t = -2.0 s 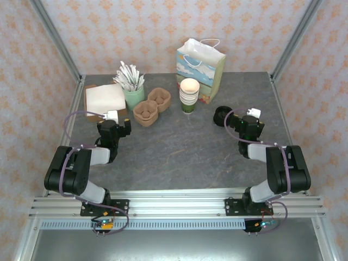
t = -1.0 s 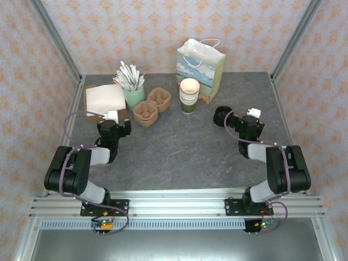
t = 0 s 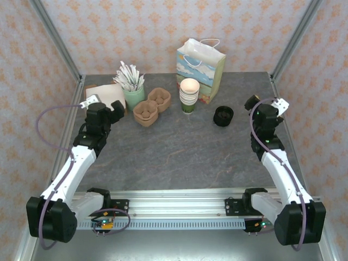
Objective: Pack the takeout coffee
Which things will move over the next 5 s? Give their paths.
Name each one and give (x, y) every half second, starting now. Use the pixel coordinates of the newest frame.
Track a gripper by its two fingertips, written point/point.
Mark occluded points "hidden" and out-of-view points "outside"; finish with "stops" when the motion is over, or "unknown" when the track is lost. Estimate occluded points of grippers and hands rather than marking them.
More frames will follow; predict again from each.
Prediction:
green paper cup: (189, 91) (189, 91) (189, 91) (189, 91) (189, 91) (189, 91) (189, 91) (189, 87) (190, 77) (185, 109) (182, 136)
robot's left gripper: (98, 114)/(116, 104) (129, 111)/(146, 110) (141, 111)/(157, 113) (146, 110)/(161, 112) (147, 109)/(162, 111) (147, 109)/(162, 111) (148, 110)/(163, 112) (148, 110)/(163, 112) (147, 110)/(162, 112) (137, 113)/(153, 114) (131, 112)/(147, 113)
robot's right gripper: (257, 98)/(274, 112) (232, 93)/(250, 99) (215, 88)/(231, 91) (196, 87)/(206, 88) (196, 83)/(202, 85) (197, 85)/(200, 86) (198, 85)/(199, 86) (198, 84)/(199, 84) (201, 73)/(202, 73) (196, 101)/(197, 101) (190, 129)/(190, 129)

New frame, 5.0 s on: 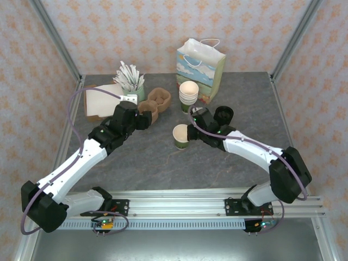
black cup lid: (223, 114) (223, 114) hidden (223, 114) (223, 114) (223, 114) (223, 114) (223, 114) (214, 105) (204, 96) (194, 87)
robot's left gripper: (131, 112)/(147, 113) (131, 113)/(148, 113) (139, 112)/(154, 113) (152, 110)/(167, 112) (153, 110)/(168, 112) (153, 110)/(168, 112) (153, 110)/(168, 112) (153, 110)/(167, 112) (153, 110)/(167, 112) (155, 108)/(169, 111) (163, 90)/(172, 87)
robot's right gripper: (190, 129)/(190, 129) (186, 131)/(190, 130) (203, 108)/(212, 108) (232, 106)/(241, 110) (229, 111)/(237, 113) (230, 112)/(235, 114) (231, 112)/(235, 114) (231, 113)/(234, 114) (232, 111)/(234, 112) (226, 104)/(228, 104) (199, 91)/(200, 92)

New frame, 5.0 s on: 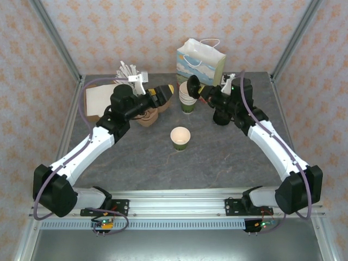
black cup lid: (194, 87) (187, 78) (183, 76) (184, 75) (184, 74) (184, 74) (177, 91) (178, 108) (179, 125) (180, 135) (180, 135)
robot's left gripper: (163, 90)/(172, 87) (173, 79)/(175, 68) (177, 74)/(177, 64) (180, 79)/(182, 67) (183, 79)/(183, 68) (183, 78)/(183, 69) (169, 92)/(179, 89) (170, 124)/(182, 129) (172, 129)/(184, 134) (173, 129)/(186, 135) (174, 130)/(186, 136)
robot's right gripper: (200, 91)/(201, 92) (189, 80)/(189, 82) (186, 81)/(186, 83) (185, 81)/(186, 82) (185, 80)/(185, 82) (185, 80)/(185, 82) (207, 81)/(212, 88) (215, 98)/(229, 104) (216, 99)/(230, 105) stops

